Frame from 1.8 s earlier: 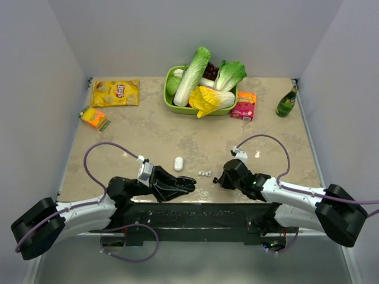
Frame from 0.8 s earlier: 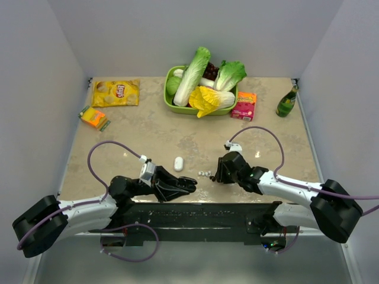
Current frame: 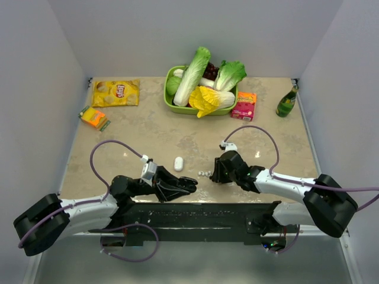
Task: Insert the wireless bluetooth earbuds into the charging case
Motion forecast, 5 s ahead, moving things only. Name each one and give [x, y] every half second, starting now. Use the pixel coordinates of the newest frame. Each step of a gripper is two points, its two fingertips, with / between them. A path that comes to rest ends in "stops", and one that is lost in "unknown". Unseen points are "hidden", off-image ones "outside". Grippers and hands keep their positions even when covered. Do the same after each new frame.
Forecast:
black charging case: [188, 183] [189, 184] [189, 184] [190, 184] [192, 188] [197, 184] [200, 184] [201, 185] [201, 186] [201, 185] [201, 182]
black earbud: [211, 177] [210, 178] [210, 179] [215, 166] [212, 160] hidden hidden hidden hidden hidden hidden
robot's left gripper: [190, 186]/[190, 192] [190, 186]/[190, 192] [191, 187]/[190, 193] [191, 187]/[191, 192] [193, 191]/[192, 196] [201, 187]/[199, 193] [203, 186]/[201, 192] stops
robot's right gripper: [213, 176]/[219, 175] [211, 177]/[216, 176] [209, 179]/[212, 178] [215, 170]/[215, 170] [213, 159]/[214, 159] [205, 182]/[205, 182] [198, 184]/[198, 184] [197, 181]/[197, 181] [195, 183]/[195, 183] [195, 183]/[197, 176] [211, 154]/[215, 151]

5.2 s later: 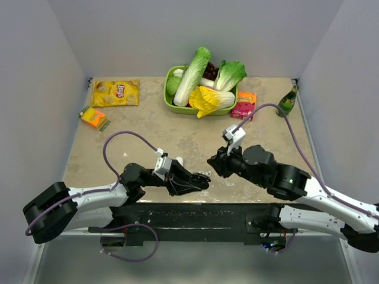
black charging case: [201, 180] [199, 178] [191, 164] [182, 148] [174, 136] [170, 135] stops
robot's left gripper: [202, 182]/[202, 188] [201, 177]/[201, 183] [199, 169]/[200, 174] [178, 138]/[182, 138] [173, 137]/[178, 137] [152, 132]/[169, 130] [156, 162]/[171, 158] [164, 168]/[164, 168] [174, 168]/[174, 168] [181, 167]/[181, 167] [168, 161]/[185, 162]
robot's right gripper: [208, 159]/[211, 157] [199, 165]/[203, 162] [205, 161]/[213, 157] [206, 170]/[214, 166] [204, 170]/[213, 166] [204, 170]/[213, 166] [206, 169]/[215, 165] [208, 171]/[217, 167] stops

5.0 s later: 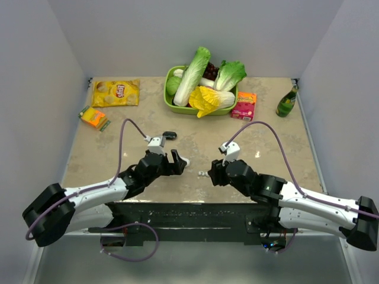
robot's left gripper: [168, 161]/[185, 162] [166, 155]/[184, 158] [169, 164]/[187, 169] [173, 165]/[192, 168] [171, 163]/[190, 167] [175, 162]/[191, 166] [174, 161]/[191, 166] [178, 161]/[191, 166] [176, 153]/[190, 159] [180, 154]/[191, 167] [184, 157]/[194, 172]
robot's right gripper: [208, 171]/[218, 167] [209, 170]/[219, 166] [210, 170]/[219, 166] [210, 170]/[220, 166] [210, 170]/[220, 165] [211, 170]/[220, 165] [211, 170]/[220, 165] [211, 170]/[221, 166] [207, 162]/[219, 157] [191, 161]/[205, 152] [186, 167]/[200, 157]

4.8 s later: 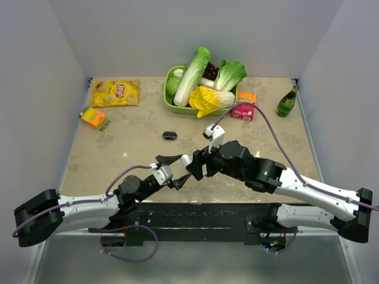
white charging case: [187, 162] [188, 166] [188, 167] [188, 167] [188, 167] [188, 167] [188, 166] [188, 166] [188, 166] [192, 165] [197, 165]
robot's left gripper: [184, 156]/[194, 171] [186, 160]/[195, 175] [185, 160]/[195, 175] [184, 159]/[194, 174] [184, 159]/[194, 175] [183, 159]/[194, 174] [183, 159]/[194, 174] [182, 159]/[193, 174] [182, 159]/[193, 174] [182, 156]/[197, 175] [186, 161]/[197, 181]
robot's right gripper: [187, 166]/[201, 157] [186, 166]/[201, 157] [189, 164]/[204, 156] [195, 163]/[209, 155] [186, 169]/[200, 160] [188, 166]/[202, 159] [192, 162]/[206, 155] [192, 161]/[203, 155] [189, 163]/[194, 160] [195, 161]/[195, 161] [201, 159]/[202, 159]

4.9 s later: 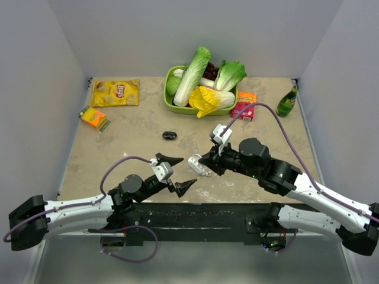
white charging case: [197, 164] [199, 172] [200, 174] [200, 175] [200, 175] [200, 175] [200, 175] [190, 171] [180, 167] stops
robot's left gripper: [184, 159]/[197, 179] [200, 169]/[202, 188] [201, 171]/[202, 186] [201, 171]/[202, 181] [201, 174]/[202, 181] [201, 173]/[202, 181] [201, 175]/[201, 181] [193, 175]/[195, 180] [180, 167]/[182, 173] stops
robot's right gripper: [200, 158]/[200, 158] [201, 166]/[201, 165] [202, 168]/[202, 168] [202, 168]/[202, 168] [202, 168]/[202, 168] [202, 168]/[202, 168] [200, 172]/[203, 166] [200, 159]/[214, 145] [212, 170]/[214, 169] [208, 174]/[209, 174] [204, 181]/[206, 181]

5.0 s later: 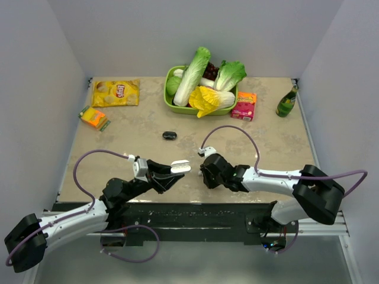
robot's right gripper: [204, 181]/[205, 181] [200, 178]/[202, 177] [194, 174]/[200, 171] [199, 169]/[206, 165] [200, 170]/[207, 166] [198, 171]/[204, 167] [197, 171]/[202, 168] [197, 172]/[200, 170] [197, 173]/[203, 169] [199, 178]/[201, 177] [198, 179]/[200, 178]

